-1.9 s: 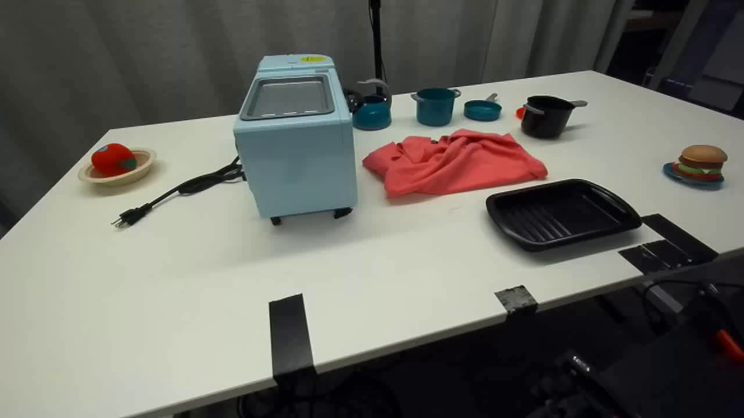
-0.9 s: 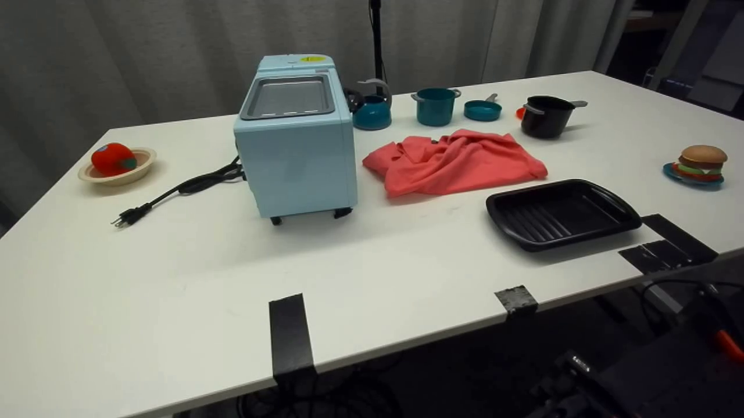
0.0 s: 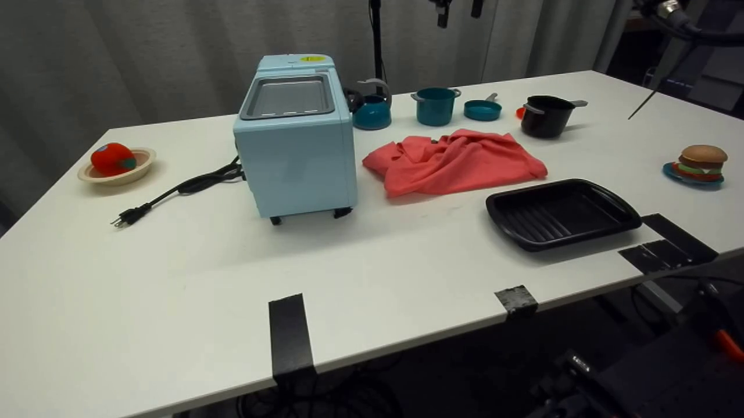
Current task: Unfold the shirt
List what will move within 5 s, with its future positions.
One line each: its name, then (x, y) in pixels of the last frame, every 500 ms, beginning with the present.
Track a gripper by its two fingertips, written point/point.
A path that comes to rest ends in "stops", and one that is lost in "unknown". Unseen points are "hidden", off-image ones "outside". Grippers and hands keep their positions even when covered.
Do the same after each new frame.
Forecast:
gripper: (475, 17)/(445, 27) (462, 68)/(435, 77) (462, 70)/(434, 79) (442, 108)/(416, 117) (430, 147)/(405, 157) (429, 160)/(412, 167) (422, 158)/(420, 159) (419, 139)/(418, 140) (418, 126)/(416, 127) (433, 130)/(432, 131) (460, 181)/(459, 182)

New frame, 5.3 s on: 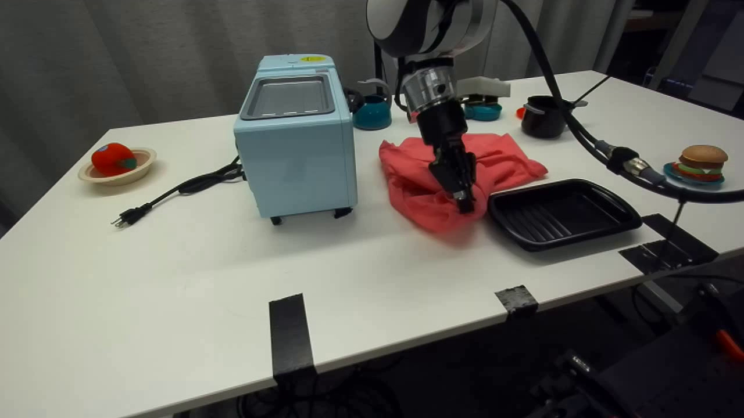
red shirt: (456, 178) (457, 182) (459, 186) (459, 187) (459, 187) (459, 187) (461, 187) (467, 187) (480, 192) (492, 198) (499, 201)
gripper: (472, 211)/(471, 212) (482, 225)/(473, 232) (491, 150)/(473, 166) (479, 137)/(461, 156) (464, 159)/(448, 177) (457, 168)/(451, 175) (477, 146)/(476, 146) (545, 142)/(545, 142) (633, 176)/(633, 177) (645, 185)/(644, 186) (643, 172)/(636, 183)

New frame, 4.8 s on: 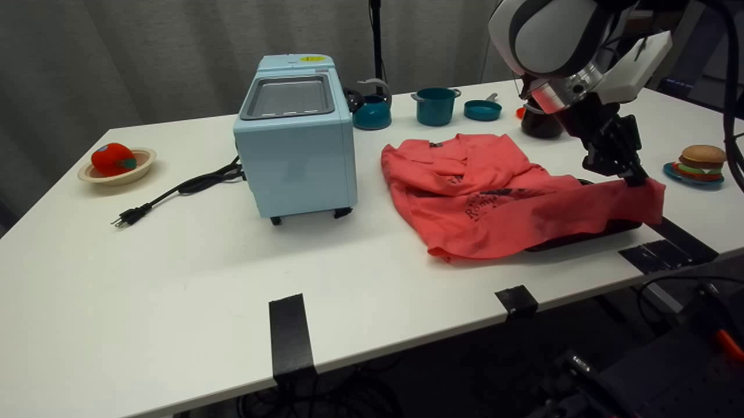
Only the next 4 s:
gripper: (642, 179)/(640, 182) (641, 160)/(627, 184) (631, 140)/(608, 177) (615, 108)/(587, 145) (599, 78)/(565, 113) (596, 72)/(558, 101) (588, 72)/(547, 92) (581, 66)/(540, 79) (582, 60)/(542, 68)

